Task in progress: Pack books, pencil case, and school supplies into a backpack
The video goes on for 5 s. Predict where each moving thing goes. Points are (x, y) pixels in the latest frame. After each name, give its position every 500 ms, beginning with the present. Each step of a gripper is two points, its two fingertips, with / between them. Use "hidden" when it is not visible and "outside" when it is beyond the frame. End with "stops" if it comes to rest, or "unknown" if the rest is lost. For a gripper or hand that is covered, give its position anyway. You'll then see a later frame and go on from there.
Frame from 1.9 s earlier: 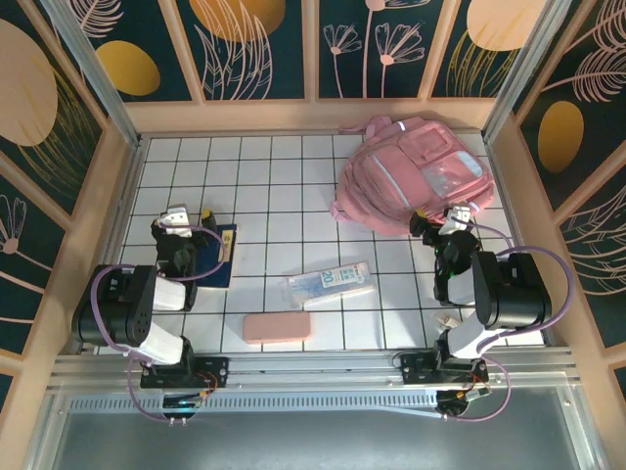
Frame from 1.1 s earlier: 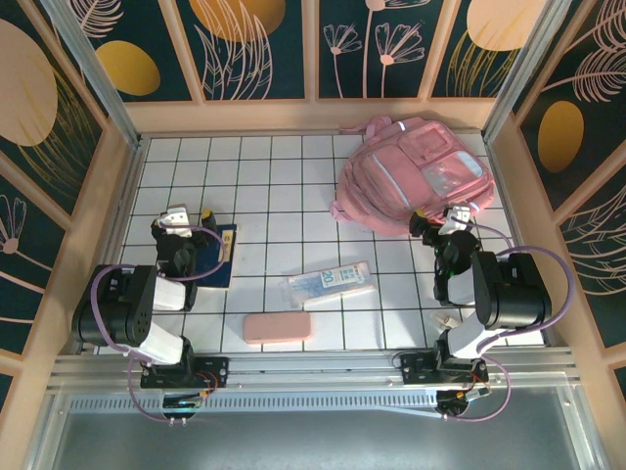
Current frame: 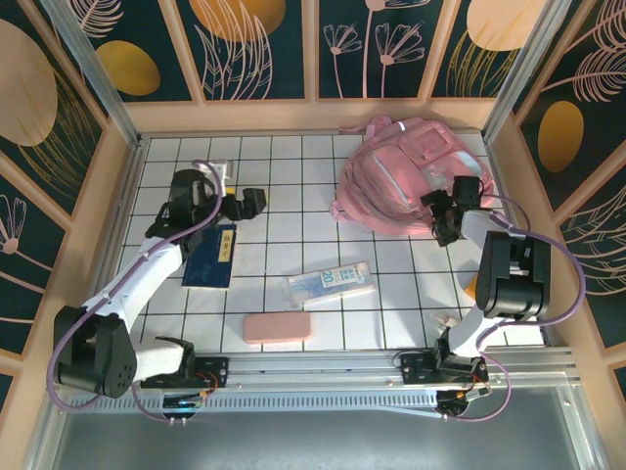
pink backpack: (413, 176) (413, 176) (413, 176) (413, 176) (413, 176) (406, 177) (398, 177) (393, 181) (387, 187) (382, 193) (380, 196)
robot's left gripper: (235, 191)/(264, 192) (320, 180)/(346, 195) (331, 200)/(345, 194) (340, 202)/(351, 194) (343, 207)/(351, 200) (341, 204)/(341, 204) (328, 202)/(328, 202) (328, 200)/(328, 200) (321, 200)/(321, 200) (316, 197)/(317, 197) (313, 189)/(313, 189)
robot's right gripper: (425, 199)/(438, 226) (457, 194)/(479, 215) (442, 232)/(456, 242) (440, 228)/(449, 234) (440, 223)/(446, 226) (436, 224)/(436, 224) (414, 223)/(414, 223) (355, 230)/(355, 230) (329, 225)/(329, 225) (317, 227)/(317, 227) (323, 219)/(323, 219)

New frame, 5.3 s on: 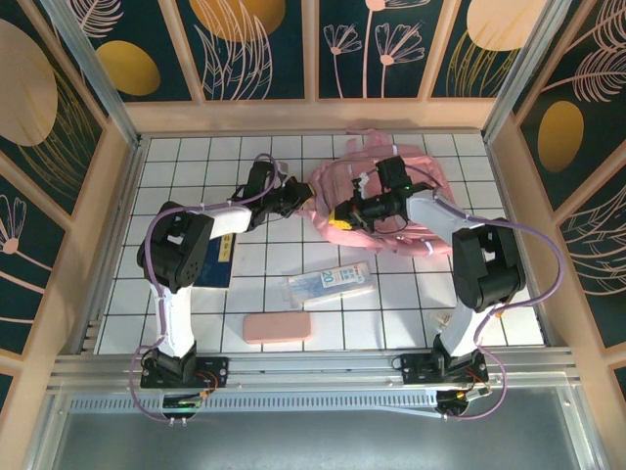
pink backpack: (381, 197) (379, 202) (376, 207) (373, 211) (374, 212) (377, 212) (374, 205) (372, 198) (362, 193) (357, 198) (360, 200)
robot's left gripper: (313, 194)/(313, 194) (310, 196)/(311, 195) (302, 206)/(302, 206) (291, 217)/(300, 211) (292, 225)/(301, 227) (306, 247)/(313, 252) (309, 249)/(309, 249) (290, 224)/(290, 224) (288, 214)/(288, 214) (302, 224)/(302, 224) (295, 220)/(295, 220)
robot's right gripper: (328, 218)/(328, 218) (303, 225)/(304, 226) (305, 223)/(312, 229) (320, 233)/(331, 230) (319, 257)/(324, 245) (318, 256)/(322, 244) (323, 249)/(323, 249) (335, 245)/(335, 245) (360, 238)/(362, 229) (310, 226)/(313, 211) (317, 228)/(317, 228)

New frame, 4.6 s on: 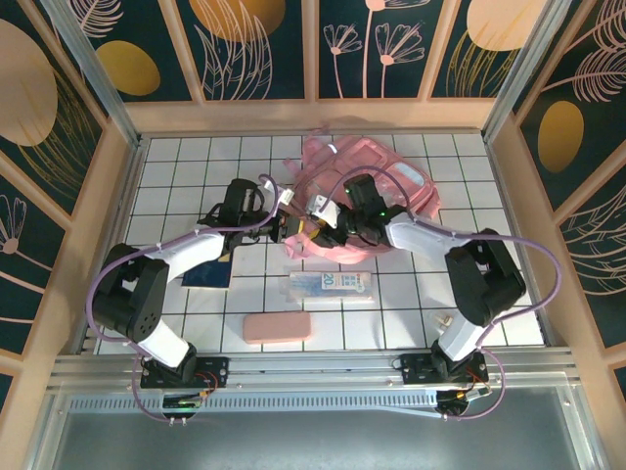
pink backpack: (358, 199) (361, 201) (362, 204) (360, 209) (357, 207) (349, 204) (341, 201) stops
robot's left gripper: (303, 223)/(303, 223) (289, 215)/(290, 215) (287, 215)/(287, 215) (303, 228)/(303, 228) (304, 226)/(304, 226) (277, 211)/(277, 211) (278, 210)/(282, 211) (259, 192)/(270, 198) (332, 214)/(336, 231) (347, 227)/(349, 244) (352, 226)/(355, 244)
robot's right gripper: (309, 231)/(312, 217) (322, 228)/(322, 228) (358, 239)/(359, 233) (311, 221)/(319, 204) (313, 229)/(313, 229) (320, 233)/(320, 232) (335, 224)/(335, 224) (302, 230)/(305, 212) (415, 170)/(447, 182) (404, 214)/(412, 218) (398, 214)/(398, 214)

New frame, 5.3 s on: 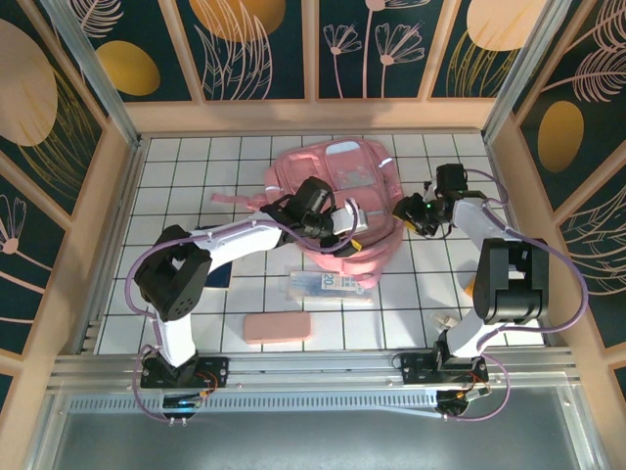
pink backpack: (337, 204) (337, 204) (337, 204) (337, 203) (334, 201) (330, 197) (330, 197) (335, 198) (341, 197) (347, 195) (347, 194)
robot's left gripper: (357, 229)/(360, 247) (359, 230)/(362, 248) (360, 227)/(363, 245) (352, 210)/(360, 235) (338, 193)/(339, 195) (331, 163)/(332, 165) (334, 170)/(335, 171) (334, 170)/(335, 172) (302, 168)/(317, 194) (296, 167)/(311, 186) (310, 194)/(317, 217)
robot's right gripper: (394, 210)/(405, 218) (393, 221)/(393, 221) (387, 209)/(387, 209) (386, 181)/(386, 181) (389, 188)/(389, 188) (382, 198)/(392, 195) (370, 205)/(385, 181) (372, 182)/(373, 180) (394, 159)/(395, 158) (386, 172)/(387, 171) (382, 174)/(383, 174)

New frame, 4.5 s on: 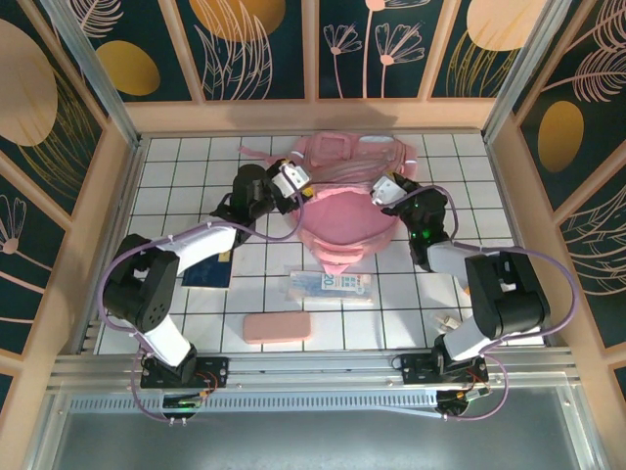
robot's left gripper: (296, 167)/(311, 186) (310, 193)/(317, 216) (313, 198)/(315, 205) (306, 185)/(307, 185) (310, 176)/(310, 177) (304, 171)/(306, 174) (280, 178)/(297, 195) (207, 193)/(240, 185) (180, 227)/(207, 208) (179, 259)/(200, 241) (185, 263)/(204, 249)
robot's right gripper: (386, 171)/(387, 171) (382, 174)/(383, 174) (380, 177)/(381, 176) (370, 201)/(376, 175) (350, 211)/(353, 191) (355, 182)/(355, 182) (372, 165)/(372, 165) (352, 213)/(359, 198) (304, 234)/(310, 216) (226, 224)/(238, 220) (232, 240)/(243, 244)

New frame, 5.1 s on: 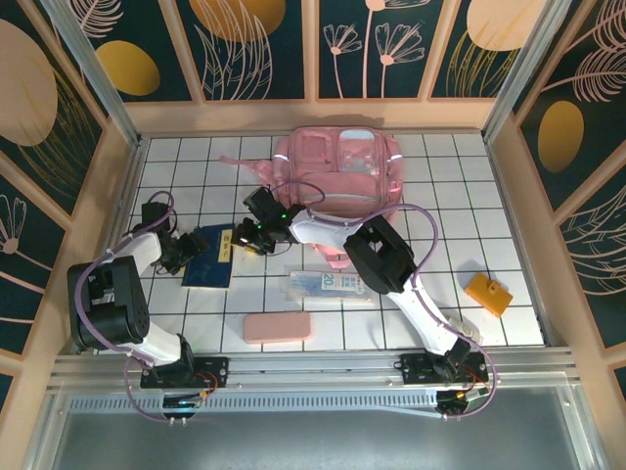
dark blue book: (209, 257) (215, 256) (221, 255) (224, 255) (225, 256) (227, 260) (232, 258) (238, 233) (245, 218) (249, 216) (286, 213)
robot's left gripper: (187, 263)/(204, 250) (201, 268)/(215, 257) (200, 269)/(214, 256) (201, 268)/(214, 257) (203, 268)/(216, 255) (207, 266)/(219, 253) (230, 260)/(232, 258) (233, 226)/(234, 225) (250, 220)/(251, 219) (255, 219)/(255, 218) (252, 205)/(255, 203)
robot's right gripper: (231, 240)/(241, 244) (232, 238)/(244, 243) (243, 238)/(257, 239) (234, 234)/(246, 232) (239, 238)/(239, 238) (241, 243)/(241, 243) (243, 249)/(243, 249) (257, 223)/(260, 227) (260, 215)/(261, 219) (257, 206)/(256, 209) (287, 200)/(287, 201)

